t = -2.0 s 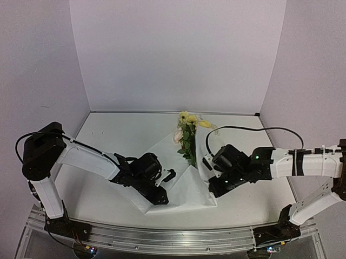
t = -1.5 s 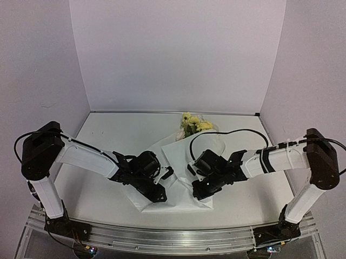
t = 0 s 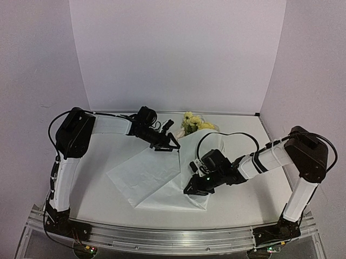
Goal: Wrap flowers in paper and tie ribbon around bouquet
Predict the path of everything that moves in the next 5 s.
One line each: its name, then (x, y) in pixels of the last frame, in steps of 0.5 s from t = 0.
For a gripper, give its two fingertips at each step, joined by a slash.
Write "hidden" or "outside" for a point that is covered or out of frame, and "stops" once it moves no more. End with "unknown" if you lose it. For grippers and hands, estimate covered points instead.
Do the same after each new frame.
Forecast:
white wrapping paper: (170, 173) (169, 173) (169, 173) (168, 172) (166, 171) (165, 170) (163, 169) (161, 168) stops
left gripper: (180, 147)/(178, 149) (178, 148)/(177, 150) (177, 150)/(175, 151) (174, 150)/(172, 151) (170, 148)/(168, 149) (166, 148)/(164, 150) (163, 148)/(161, 149) (162, 152)/(161, 154) (166, 171)/(164, 172) (171, 189)/(168, 191) (171, 192)/(169, 194)
right gripper: (184, 192)/(189, 194) (183, 191)/(190, 194) (183, 190)/(192, 193) (184, 190)/(193, 193) (187, 191)/(196, 195) (186, 195)/(194, 199) (181, 199)/(190, 202) (182, 198)/(190, 201) (189, 197)/(195, 199) (195, 196)/(201, 197) (192, 192)/(197, 193)

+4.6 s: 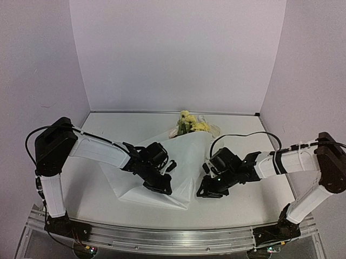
right gripper: (197, 195)/(202, 197) (191, 191)/(195, 193) (188, 186)/(191, 188) (187, 181)/(192, 184) (187, 177)/(193, 180) (186, 178)/(192, 181) (184, 181)/(189, 184) (183, 186)/(187, 188) (186, 180)/(190, 183) (193, 164)/(196, 167) (201, 148)/(205, 152)

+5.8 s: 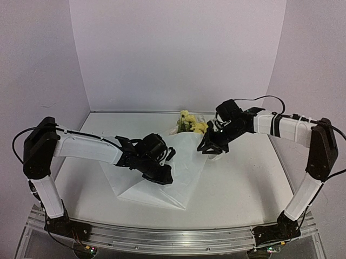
left gripper: (172, 182)/(170, 183) (163, 190)/(161, 192) (153, 199)/(151, 201) (151, 196)/(149, 198) (147, 192)/(145, 194) (128, 195)/(122, 199) (125, 193)/(117, 199) (127, 187)/(122, 191) (131, 180)/(127, 183) (149, 193)/(147, 195) (145, 198)/(142, 200)
right gripper: (197, 150)/(202, 153) (184, 171)/(189, 172) (171, 191)/(175, 192) (166, 198)/(171, 199) (166, 201)/(170, 202) (165, 202)/(169, 202) (164, 201)/(168, 202) (163, 201)/(167, 202) stops

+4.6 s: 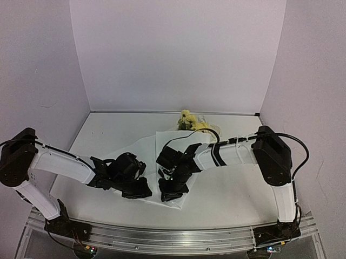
left gripper: (152, 194)/(149, 196) (143, 199)/(140, 201) (137, 195)/(134, 197) (129, 191)/(127, 194) (122, 186)/(120, 190) (115, 182)/(113, 187) (111, 182)/(109, 187) (113, 181)/(109, 188) (111, 177)/(111, 185) (119, 170)/(117, 173) (127, 165)/(125, 167)
right gripper: (162, 201)/(166, 201) (161, 200)/(165, 201) (159, 200)/(163, 200) (157, 199)/(162, 200) (156, 199)/(161, 200) (155, 199)/(159, 200) (155, 199)/(159, 200) (155, 199)/(159, 200) (155, 199)/(159, 200) (154, 198)/(158, 199) (150, 197)/(158, 198)

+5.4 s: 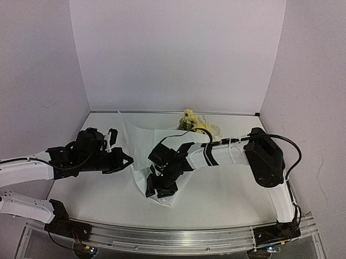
white wrapping paper: (164, 159) (169, 160) (170, 160) (165, 160) (160, 160) (159, 159) (160, 158) (162, 155) (165, 153) (170, 152) (175, 154)
left gripper: (134, 160)/(132, 162) (139, 164)/(138, 166) (141, 167)/(140, 170) (134, 175)/(129, 180) (127, 181)/(118, 190) (128, 179)/(121, 187) (127, 180)/(125, 183) (131, 173)/(129, 176) (138, 167)/(137, 170) (143, 168)/(142, 171) (152, 166)/(151, 168)
right gripper: (146, 196)/(158, 197) (151, 198)/(163, 197) (157, 197)/(167, 196) (160, 193)/(169, 193) (158, 191)/(167, 192) (156, 191)/(165, 191) (157, 190)/(165, 191) (157, 190)/(167, 191) (154, 190)/(165, 189) (154, 190)/(166, 188) (161, 188)/(173, 187)

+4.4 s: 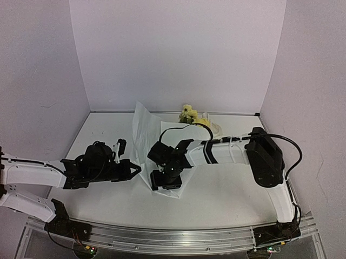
white wrapping paper: (169, 151) (175, 154) (176, 154) (177, 156) (178, 156) (181, 155) (182, 156) (183, 157) stops
left gripper: (141, 168)/(141, 171) (151, 165)/(150, 167) (152, 168)/(151, 170) (162, 170)/(161, 173) (168, 172)/(167, 174) (177, 174)/(176, 177) (181, 178)/(180, 180) (185, 181)/(183, 183) (187, 183)/(185, 185) (183, 180)/(181, 182) (180, 177)/(178, 179)
right gripper: (153, 190)/(165, 188) (159, 190)/(173, 189) (168, 177)/(174, 179) (166, 179)/(174, 182) (175, 176)/(184, 180) (188, 174)/(192, 176) (193, 173)/(198, 175) (198, 171)/(204, 174) (202, 169)/(207, 173) (202, 168)/(206, 171) (201, 166)/(205, 168)

